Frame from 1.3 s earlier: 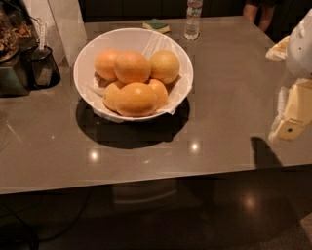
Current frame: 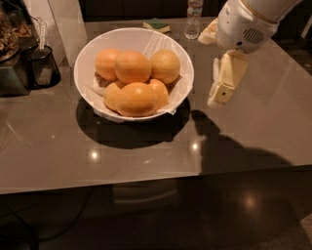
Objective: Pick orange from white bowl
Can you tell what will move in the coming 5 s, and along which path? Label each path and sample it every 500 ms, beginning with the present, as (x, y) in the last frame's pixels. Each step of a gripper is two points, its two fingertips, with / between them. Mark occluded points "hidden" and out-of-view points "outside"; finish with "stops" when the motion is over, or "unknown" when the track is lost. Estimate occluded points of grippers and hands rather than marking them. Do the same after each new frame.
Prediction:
robot gripper: (212, 105)/(200, 41) (202, 100)/(187, 39) (192, 95)/(176, 35) (172, 84)/(157, 35) (163, 75)/(156, 45) (155, 75)/(145, 42) (146, 77)/(134, 43) (138, 79)/(125, 46) (134, 83)/(122, 52) (135, 84)/(123, 53) (136, 82)/(125, 51)

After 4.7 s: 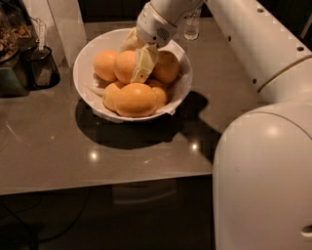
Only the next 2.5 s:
orange: (133, 68) (133, 65) (133, 62) (141, 59) (150, 55) (173, 57)
robot gripper: (135, 84)/(123, 54) (137, 81)/(126, 50) (138, 78)/(129, 47) (146, 77)/(136, 44) (153, 75)/(143, 40) (174, 80)/(165, 39)

